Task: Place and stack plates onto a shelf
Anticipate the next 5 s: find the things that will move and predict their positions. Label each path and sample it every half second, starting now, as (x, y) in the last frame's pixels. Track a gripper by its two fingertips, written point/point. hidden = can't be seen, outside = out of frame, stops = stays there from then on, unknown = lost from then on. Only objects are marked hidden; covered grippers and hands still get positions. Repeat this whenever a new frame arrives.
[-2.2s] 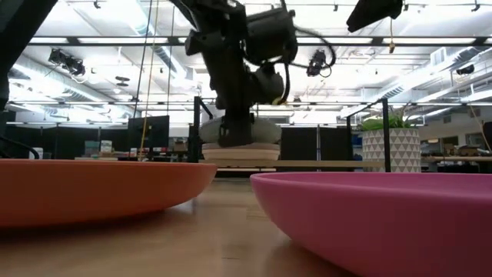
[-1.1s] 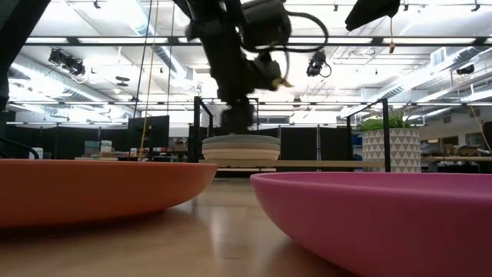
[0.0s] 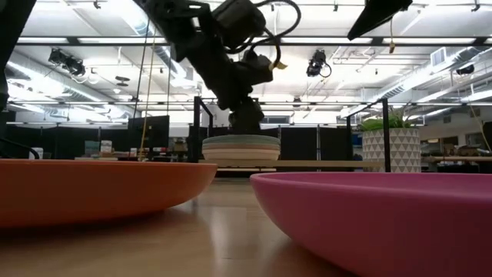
dark green plate: hidden hidden hidden hidden hidden hidden hidden hidden (96, 164) (149, 137) (273, 103)
orange plate: (92, 191) (92, 191) (92, 191) (92, 191) (92, 191) (93, 182) (96, 161) (98, 140) (107, 180) (109, 192) (109, 192)
robot's left gripper: (256, 121)/(260, 130) (250, 126)/(254, 137) (264, 102)/(265, 109) (158, 142)/(149, 142) (120, 144)/(120, 149) (109, 154)/(108, 166) (88, 174)/(84, 189) (87, 180)/(85, 187) (83, 178)/(83, 179) (133, 136)/(132, 137) (269, 99)/(269, 100)
robot's right gripper: (349, 37)/(349, 39) (349, 35)/(349, 38) (351, 37)/(350, 40) (349, 35)/(348, 38) (350, 35)/(348, 37) (350, 44)/(348, 45) (352, 44)/(349, 45) (352, 43)/(349, 45) (352, 43)/(349, 45) (353, 44)/(350, 45) (373, 44)/(370, 49)

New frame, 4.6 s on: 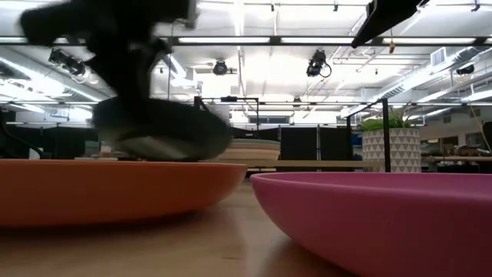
dark green plate: (162, 131) (301, 96) (324, 125) (319, 129) (321, 132) (322, 139) (323, 146) (324, 152) stops
robot's left gripper: (152, 123)/(152, 123) (291, 100)/(291, 100) (325, 130)/(325, 131) (321, 134)/(321, 134) (321, 134)/(321, 135) (322, 129)/(324, 133) (289, 109)/(292, 111) (253, 146)/(256, 148) (265, 129)/(267, 131) (176, 114)/(174, 111) outside/(1, 61)
robot's right gripper: (354, 45)/(352, 47) (375, 41)/(372, 46) (387, 30)/(384, 36) (392, 22)/(389, 29) (394, 24)/(391, 31) (392, 27)/(389, 32) (392, 32)/(389, 35) (392, 32)/(389, 35) (392, 32)/(389, 35) (375, 27)/(375, 27) (366, 45)/(361, 44)

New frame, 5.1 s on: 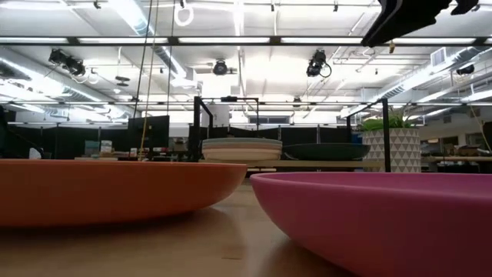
blue plate: hidden hidden hidden hidden hidden hidden hidden (224, 65) (275, 85) (319, 99) (326, 131)
robot's left gripper: outside outside outside outside outside outside outside (213, 69)/(212, 70) (272, 98)/(272, 98) (299, 102)/(299, 103) (310, 138)/(310, 139)
robot's right gripper: (368, 46)/(363, 46) (377, 43)/(370, 44) (378, 43)/(371, 43) (377, 42)/(370, 42) (377, 42)/(370, 42) (377, 41)/(370, 41) (376, 40)/(369, 40) (371, 37)/(364, 36) (368, 35)/(364, 37) (364, 31)/(363, 33) (364, 32)/(364, 34)

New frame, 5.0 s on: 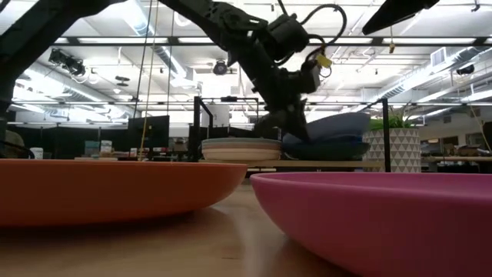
blue plate: (326, 131) (327, 145) stops
orange plate: (109, 192) (109, 192) (109, 192) (109, 192) (109, 192) (109, 192) (109, 191) (108, 190) (108, 188) (111, 179) (121, 155)
robot's left gripper: (310, 138)/(310, 139) (314, 122)/(311, 130) (319, 119)/(313, 121) (251, 127)/(235, 118) (245, 95)/(248, 71) (242, 118)/(270, 94) (180, 164)/(192, 159) (169, 170)/(177, 166) (153, 203)/(159, 208) (127, 228)/(127, 233) (129, 147)/(129, 147)

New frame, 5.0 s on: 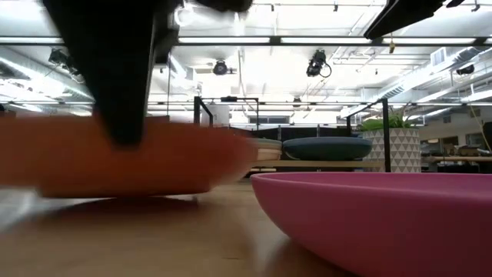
orange plate: (121, 155) (231, 120) (289, 116) (327, 115) (324, 119) (327, 133) (328, 140) (328, 140) (328, 140) (328, 140) hidden
bright pink plate: (392, 222) (392, 222) (392, 222) (392, 222) (392, 222) (392, 222) (392, 222) (392, 222) (392, 222) (387, 213) (361, 173)
robot's left gripper: (129, 147)/(129, 147) (222, 107)/(222, 107) (266, 111)/(265, 111) (308, 119)/(308, 119) (307, 124)/(307, 124) (306, 128)/(303, 130) (307, 98)/(301, 96) (303, 107)/(293, 94) (298, 80)/(261, 78) (287, 156)/(242, 186) (271, 209)/(271, 209)
robot's right gripper: (369, 38)/(366, 38) (369, 38)/(366, 38) (391, 36)/(384, 39) (407, 13)/(400, 19) (401, 11)/(396, 16) (398, 9)/(395, 14) (397, 10)/(394, 15) (401, 22)/(397, 27) (406, 8)/(399, 16) (408, 0)/(399, 8) (409, 0)/(399, 9)

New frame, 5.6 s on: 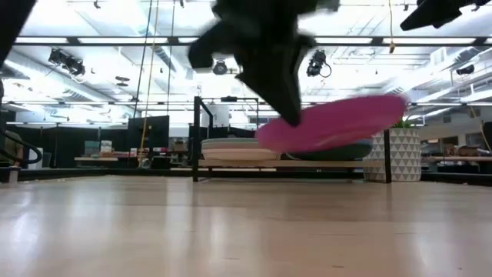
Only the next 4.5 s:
bright pink plate: (331, 124) (324, 101) (320, 98) (323, 118) (328, 139) stops
robot's left gripper: (299, 122)/(299, 122) (294, 89)/(294, 89) (302, 92)/(302, 92) (310, 116)/(310, 117) (303, 119)/(301, 122) (246, 90)/(243, 87) (196, 67)/(195, 65) (254, 81)/(253, 80) (242, 64)/(241, 63) (260, 10)/(259, 9)
robot's right gripper: (411, 19)/(402, 27) (414, 15)/(405, 24) (400, 12)/(396, 20) outside/(383, 7) outside/(385, 8) (390, 13)/(388, 19) (377, 19)/(377, 21) (368, 12)/(368, 14) stops

